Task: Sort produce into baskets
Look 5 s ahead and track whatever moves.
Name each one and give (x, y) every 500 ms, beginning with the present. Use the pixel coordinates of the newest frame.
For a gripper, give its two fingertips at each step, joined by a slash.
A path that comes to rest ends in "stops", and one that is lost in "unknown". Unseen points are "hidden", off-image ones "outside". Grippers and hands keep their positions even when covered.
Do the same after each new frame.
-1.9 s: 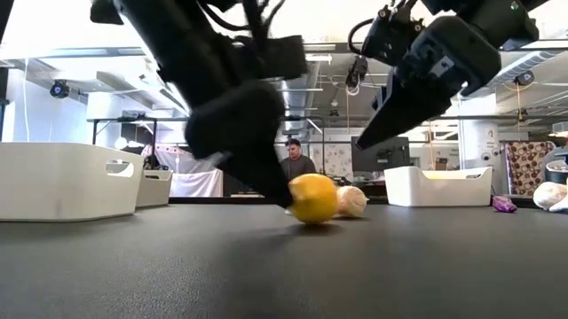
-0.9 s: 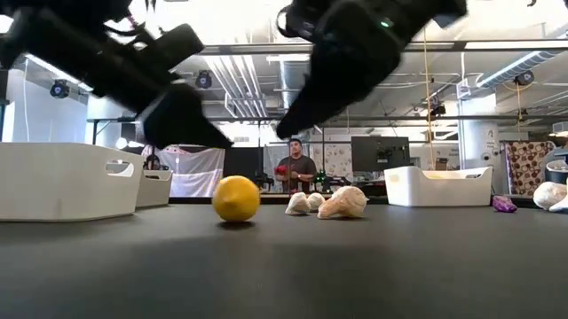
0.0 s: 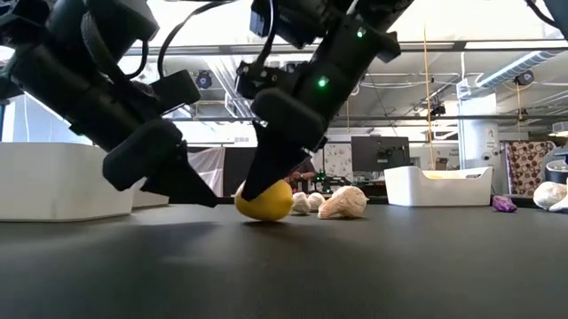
yellow lemon: (264, 198) (274, 197) (310, 122) (378, 108) hidden hidden hidden hidden hidden hidden hidden
large tan seashell: (343, 204) (343, 204) (343, 204) (343, 204) (343, 204) (343, 204) (343, 204) (343, 204) (298, 205) (279, 204) (267, 203)
left gripper: (215, 207)/(217, 202) (226, 202)/(229, 197) (232, 197)/(235, 191) (235, 192)/(237, 187) (236, 191)/(238, 185) (235, 190)/(238, 184) (251, 178)/(253, 174) (263, 185)/(264, 179) (289, 193)/(292, 185) (296, 202)/(292, 194) (299, 213)/(286, 204)
right gripper: (246, 200)/(249, 192) (260, 214)/(270, 204) (300, 142)/(313, 133) (370, 123)/(384, 117) (405, 156)/(424, 151) (386, 158)/(409, 146) (367, 147)/(366, 140) (373, 211)/(364, 200) (331, 223)/(323, 213) (330, 204)/(320, 196) (341, 175)/(326, 171)

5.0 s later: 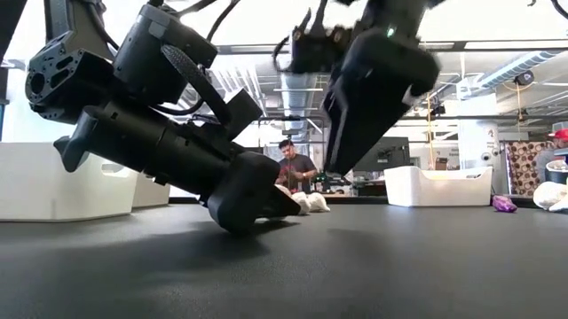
large tan seashell: (267, 203) (240, 160) (213, 118) (122, 115) hidden hidden hidden hidden hidden hidden hidden
small white seashell: (317, 203) (317, 203) (317, 203) (317, 203) (317, 203) (317, 203) (317, 203) (317, 203) (317, 203) (315, 203) (304, 203)
left gripper: (299, 213)/(286, 204) (273, 170)/(256, 162) (247, 127)/(226, 120) (160, 128)/(131, 121) (99, 170)/(70, 164) (82, 195)/(51, 186) (84, 197)/(49, 188) (140, 189)/(109, 182) (197, 181)/(169, 176) (244, 182)/(220, 178) (258, 216)/(233, 209)
right gripper: (341, 175)/(326, 171) (351, 156)/(336, 145) (361, 136)/(347, 119) (374, 194)/(359, 163) (382, 223)/(364, 188) (371, 213)/(357, 180) (366, 197)/(353, 169) (357, 198)/(346, 179) (348, 199)/(339, 188) (337, 201)/(330, 197) (316, 209)/(311, 204)

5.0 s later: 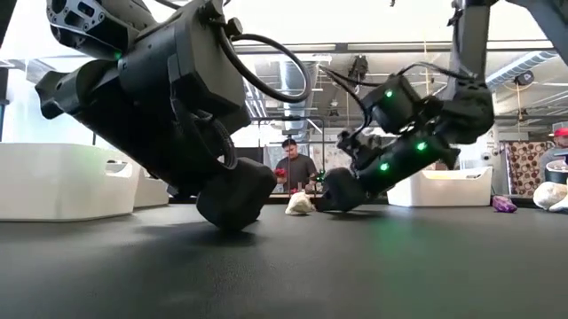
small white seashell: (298, 205) (291, 205) (276, 206) (269, 207) (269, 207) (272, 207) (278, 207) (281, 207) stops
small white seashell: (304, 203) (272, 202) (271, 202) hidden (256, 205) (252, 206) (257, 206) (259, 207) (241, 178) (173, 120) (113, 99)
left gripper: (258, 216)/(233, 209) (251, 214)/(228, 207) (244, 213)/(225, 206) (246, 217)/(228, 208) (247, 216)/(229, 207) (239, 213)/(227, 203) (245, 211)/(237, 204) (260, 211)/(250, 204) (249, 182)/(240, 177) (179, 127)/(173, 122) (96, 131)/(89, 126)
right gripper: (316, 209)/(311, 204) (296, 211)/(278, 204) (286, 198)/(273, 192) (271, 186)/(264, 180) (250, 193)/(246, 189) (251, 181)/(246, 176) (307, 122)/(304, 108) (325, 123)/(326, 109) (334, 138)/(335, 129) (346, 158)/(341, 152) (358, 174)/(348, 168)

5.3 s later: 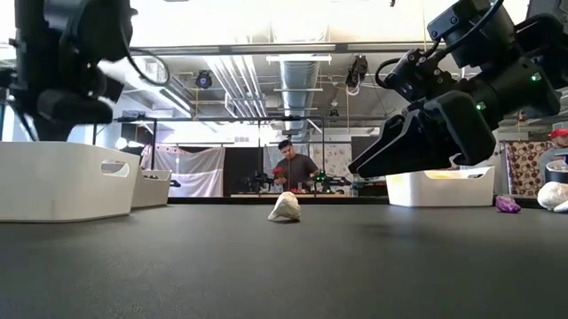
small white seashell: (285, 207) (285, 207) (285, 207) (285, 207) (285, 207) (285, 207) (284, 207) (262, 196) hidden hidden hidden
left gripper: (58, 165)/(50, 160) (75, 159)/(58, 147) (182, 107)/(173, 103) (212, 171)/(209, 166) (252, 151)/(241, 149) (295, 175)/(276, 177) (306, 207)/(284, 203) (282, 206)/(263, 199) (210, 119)/(200, 113) (121, 108)/(117, 103) (53, 144)/(49, 138)
right gripper: (359, 175)/(349, 169) (360, 176)/(347, 166) (360, 174)/(347, 166) (372, 184)/(358, 178) (382, 197)/(365, 188) (386, 203)/(369, 192) (390, 207)/(373, 195) stops

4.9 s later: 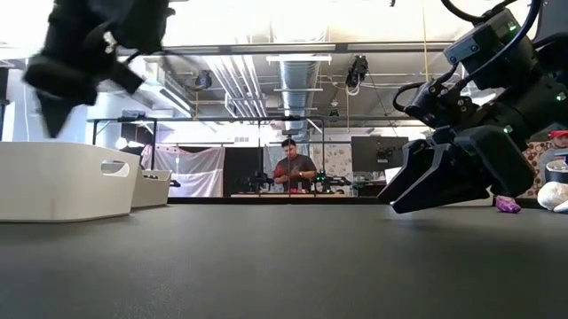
left gripper: (53, 138)/(51, 132) (53, 169)/(44, 162) (71, 148)/(57, 144) outside outside outside outside outside outside outside outside
right gripper: (395, 211)/(377, 199) (391, 204)/(372, 192) (384, 193)/(365, 182) (385, 194)/(367, 183) (385, 194)/(367, 184) (385, 194)/(367, 183) (385, 194)/(368, 184) (386, 195)/(368, 184) (386, 196)/(368, 185) (386, 203)/(368, 191) (385, 212)/(368, 199)

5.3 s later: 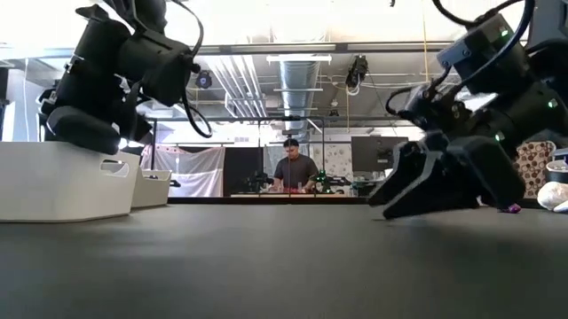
left gripper: (59, 195)/(49, 186) (47, 132)/(35, 126) outside outside outside outside outside outside outside (43, 149)/(57, 138) (75, 177)/(89, 170)
right gripper: (385, 217)/(368, 204) (383, 221)/(367, 208) (379, 219)/(363, 206) (368, 206)/(348, 194) (358, 201)/(335, 189) (353, 222)/(329, 206) (343, 228)/(320, 210) (343, 228)/(320, 210) (343, 227)/(322, 212) (347, 227)/(329, 215) (357, 227)/(338, 218)

